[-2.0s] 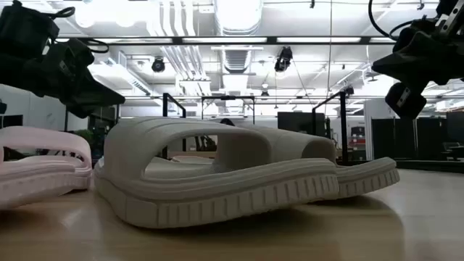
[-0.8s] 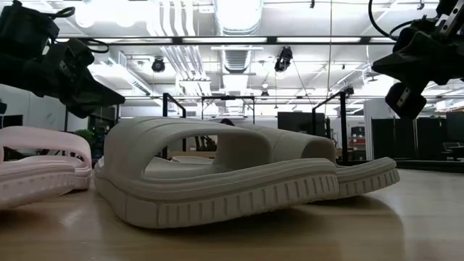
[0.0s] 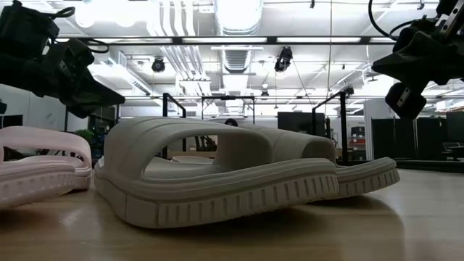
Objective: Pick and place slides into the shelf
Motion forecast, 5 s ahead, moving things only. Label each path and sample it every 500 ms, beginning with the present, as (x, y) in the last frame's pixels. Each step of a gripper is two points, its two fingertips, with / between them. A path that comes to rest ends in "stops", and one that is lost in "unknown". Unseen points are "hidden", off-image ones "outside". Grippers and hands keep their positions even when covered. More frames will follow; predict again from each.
robot's left gripper: (120, 107)/(120, 107) (120, 107)/(120, 107) (120, 107)/(120, 107) (131, 74)/(131, 74) (135, 24)/(135, 24) (142, 5)/outside (143, 4)/outside outside outside outside (161, 10)/outside
robot's right gripper: (374, 68)/(374, 68) (372, 70)/(372, 70) (364, 76)/(364, 76) (356, 46)/(356, 46) (352, 7)/(352, 7) (329, 6)/(329, 11) outside/(305, 4) outside/(289, 4) outside/(293, 7) outside/(304, 11) (338, 32)/(322, 47)

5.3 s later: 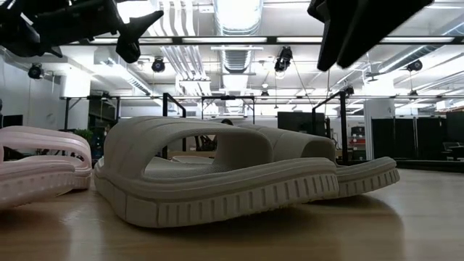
beige slide sandal: (297, 163) (297, 163) (297, 163) (297, 163) (288, 162) (266, 159) (259, 144) (254, 126) (252, 100) (262, 74) (272, 49)
beige slide sandal: (210, 173) (210, 173) (210, 173) (210, 173) (206, 173) (196, 172) stops
robot's right gripper: (342, 69)/(324, 71) (344, 100)/(327, 94) (344, 128)/(331, 119) (333, 139)/(322, 129) (317, 144)/(311, 134) (291, 146)/(290, 139) (288, 137)/(288, 137) (280, 106)/(280, 106) (276, 78)/(276, 78) (283, 38)/(283, 38) (291, 19)/(291, 19)

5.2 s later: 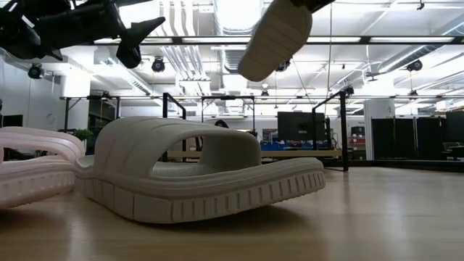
beige slide sandal: (276, 38) (283, 52) (289, 57) (291, 54) (292, 61) (292, 71) (294, 80) (295, 87) (296, 94) (298, 100) (301, 105)
robot's right gripper: (296, 21)/(296, 21) (300, 34)/(300, 34) (302, 37)/(302, 37) (305, 35)/(305, 35) (307, 39)/(307, 39) (306, 51)/(306, 51) (307, 62)/(307, 62) (309, 71)/(309, 71) (310, 76)/(310, 76) (312, 82)/(312, 82) (315, 87)/(315, 87)

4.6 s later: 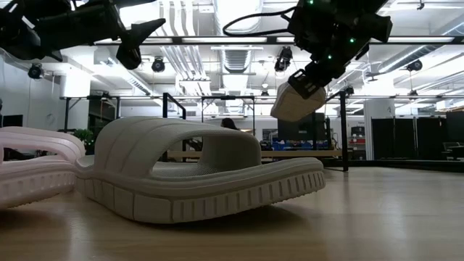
beige slide sandal: (298, 101) (302, 106) (303, 109) (304, 113) (298, 125) (297, 125) (305, 129) (308, 134) (309, 136) stops
robot's left gripper: (164, 19)/outside (164, 20)/outside (164, 22)/(159, 2) (164, 23)/(159, 4) (165, 26)/(160, 6) (165, 29)/(161, 9) stops
robot's right gripper: (313, 83)/(313, 83) (316, 89)/(316, 89) (317, 91)/(317, 91) (319, 97)/(319, 97) (308, 113)/(308, 113) (310, 109)/(310, 109) (318, 115)/(318, 115) (320, 120)/(320, 120) (321, 124)/(321, 124) (323, 125)/(323, 125) (323, 133)/(323, 133)

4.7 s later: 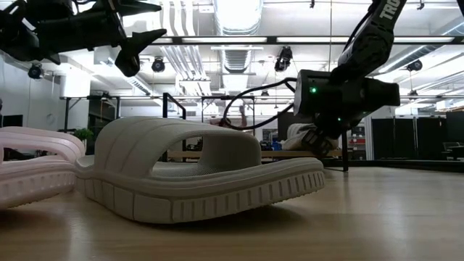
robot's right gripper: (323, 127)/(323, 127) (323, 134)/(323, 134) (321, 137)/(325, 132) (317, 139)/(323, 131) (314, 136)/(321, 128) (313, 136)/(320, 127) (313, 132)/(321, 123) (312, 129)/(321, 122) (308, 98)/(318, 95) (293, 41)/(297, 49) outside

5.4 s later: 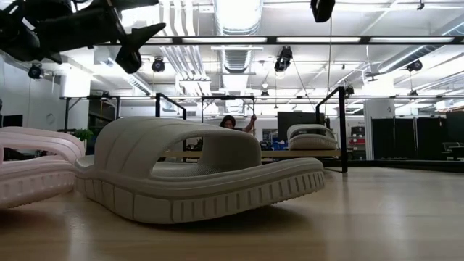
beige slide sandal: (194, 172) (194, 172) (194, 172) (194, 172) (194, 172) (194, 172) (194, 172) (194, 172) (194, 172) (200, 126) (206, 80)
robot's left gripper: (164, 23)/(158, 3) outside outside outside (155, 29)/outside (169, 50)/(178, 12) (141, 99)/(156, 60) (153, 115)/(166, 74) (154, 135)/(162, 94) (152, 109)/(153, 105) (133, 52)/(133, 52)
robot's right gripper: outside outside outside outside/(280, 3) (278, 3)/(280, 9) (279, 4)/(280, 9) (279, 6)/(280, 12) (280, 9)/(281, 15) (280, 8)/(282, 13) outside/(288, 1) outside/(292, 1)

